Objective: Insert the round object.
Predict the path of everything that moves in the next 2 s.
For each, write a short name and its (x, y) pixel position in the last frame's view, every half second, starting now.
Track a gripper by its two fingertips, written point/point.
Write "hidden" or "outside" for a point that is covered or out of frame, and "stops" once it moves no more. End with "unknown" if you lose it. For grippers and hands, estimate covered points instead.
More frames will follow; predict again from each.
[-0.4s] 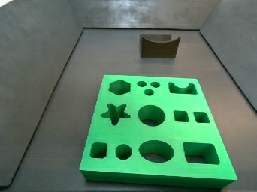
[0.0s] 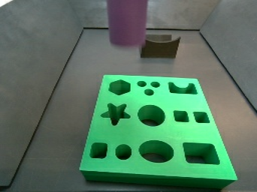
purple cylinder: (127, 9) (140, 47) (145, 68) (151, 89) (155, 105)
robot gripper: outside (117, 43)/(163, 47) (125, 64)/(166, 68) (133, 85)/(169, 89) (139, 102)/(172, 106)

